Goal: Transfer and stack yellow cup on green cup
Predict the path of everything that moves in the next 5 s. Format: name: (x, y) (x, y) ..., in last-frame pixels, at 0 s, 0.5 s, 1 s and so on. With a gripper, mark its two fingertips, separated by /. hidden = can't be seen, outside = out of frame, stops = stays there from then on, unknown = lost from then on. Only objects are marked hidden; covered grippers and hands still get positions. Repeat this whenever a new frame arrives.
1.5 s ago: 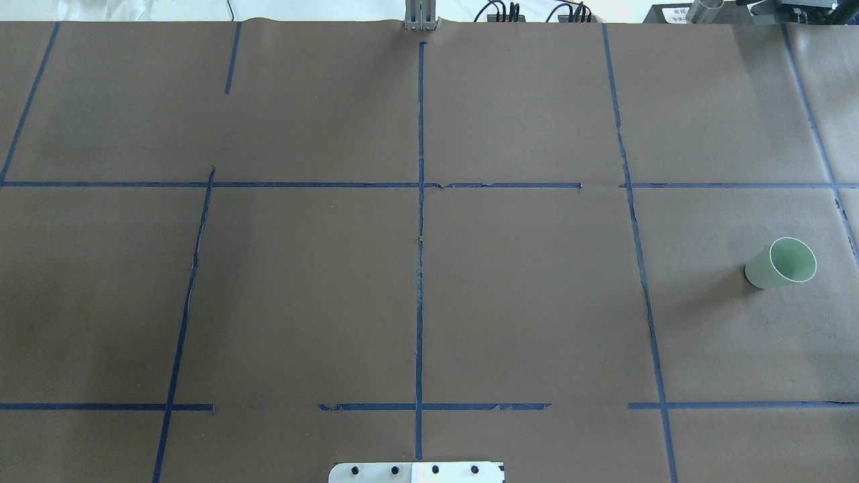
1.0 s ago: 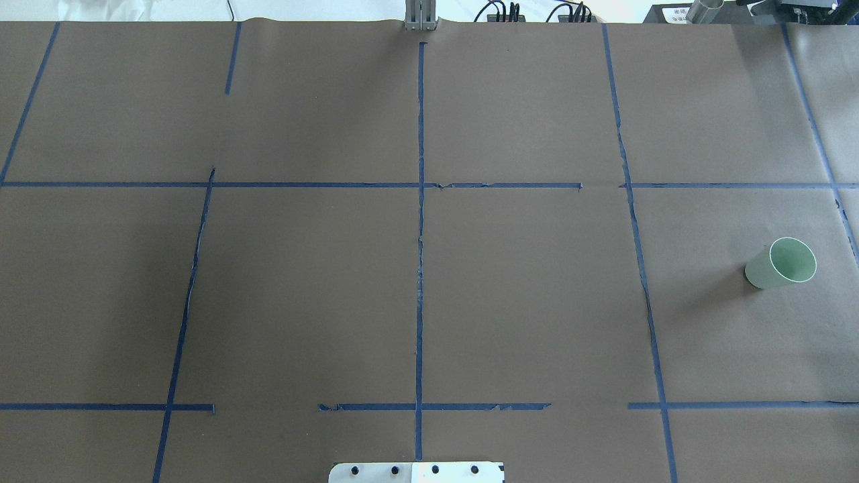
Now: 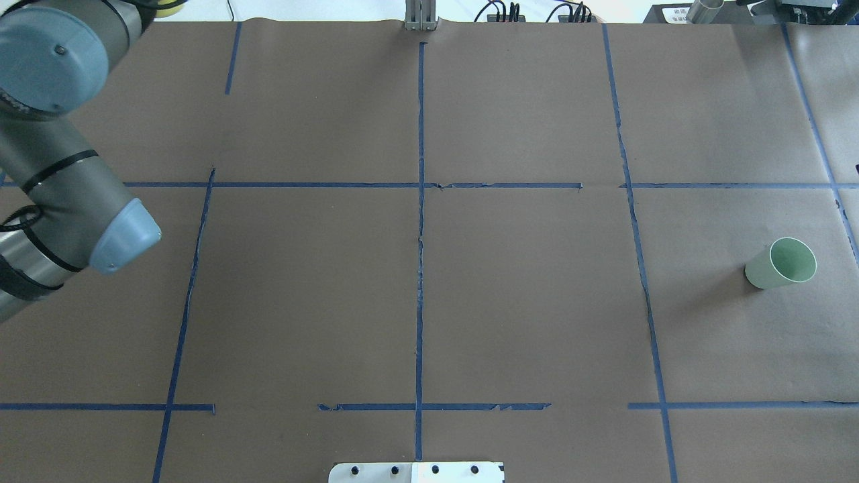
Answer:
yellow cup: (164, 3) (272, 34) (348, 73) (383, 92) (403, 107) (407, 109) (407, 109) (407, 109) (406, 110) (404, 110) (399, 88)
robot's left gripper: outside (256, 34)/(302, 36) (332, 74)/(376, 75) (373, 96)/(415, 95) (387, 107)/(428, 107) (388, 109)/(429, 109) (389, 109)/(430, 108) (389, 109)/(430, 108) (388, 109)/(429, 109) (385, 110)/(432, 110) (377, 113)/(433, 113)
robot's right gripper: outside (767, 131)/(817, 130) (666, 104)/(721, 107) (562, 74)/(621, 83) (451, 31)/(513, 42) (416, 53)/(477, 61) (407, 91)/(466, 92) (408, 110)/(456, 108) (424, 114)/(437, 113) (430, 111)/(432, 111) (424, 88)/(426, 88)

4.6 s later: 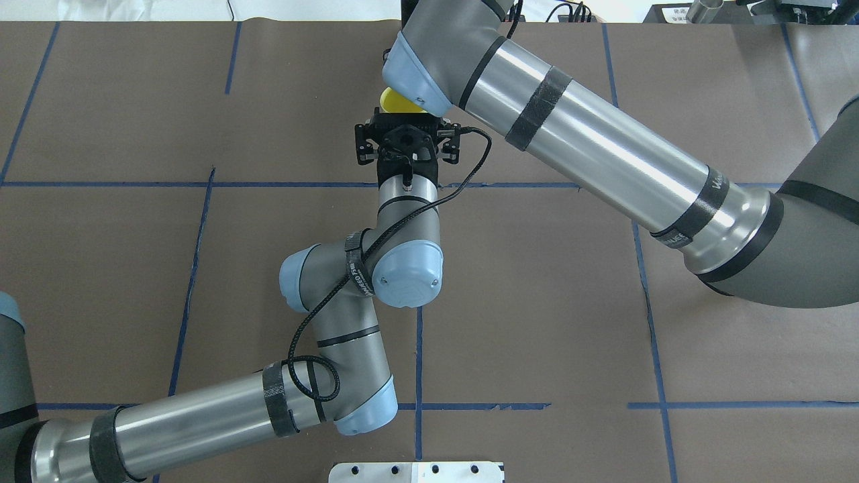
yellow cup: (403, 110) (397, 80) (395, 10) (456, 6) (521, 7) (605, 34) (687, 73) (762, 148) (808, 207) (821, 228) (821, 233)
robot's left gripper: (382, 111)/(434, 111) (376, 115)/(431, 115) (375, 124)/(429, 125) (363, 103)/(418, 105) (309, 51)/(366, 61) (239, 46)/(294, 59) (165, 58)/(223, 72) (141, 99)/(200, 111) (116, 132)/(172, 142) (108, 142)/(165, 148) (107, 143)/(165, 149)
robot's right gripper: (430, 108)/(432, 108) (421, 73)/(424, 73) outside outside outside (627, 27)/(629, 27) (711, 68)/(713, 68) (784, 145)/(786, 145) (834, 207)/(835, 207) (845, 227)/(846, 227) (844, 230)/(845, 230)

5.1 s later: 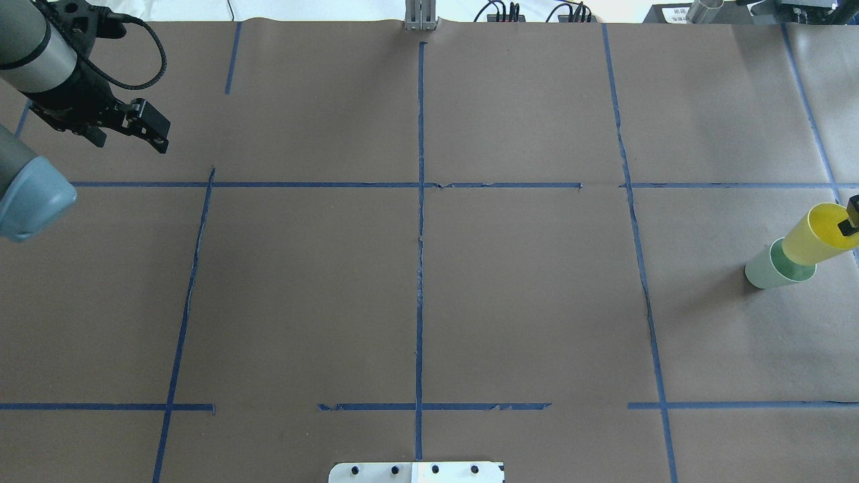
yellow cup: (820, 233) (812, 236) (811, 236) (797, 252) (791, 259) stops
robot's left gripper: (107, 143)/(165, 149) (107, 143)/(165, 149) (107, 143)/(165, 149) (108, 142)/(165, 148) (104, 140)/(161, 147) (38, 116)/(95, 129) outside outside outside stops
robot's right gripper: (842, 231)/(843, 231) (832, 232)/(834, 232) (829, 232)/(831, 232) (821, 235)/(845, 231) (835, 222)/outside outside outside outside stops

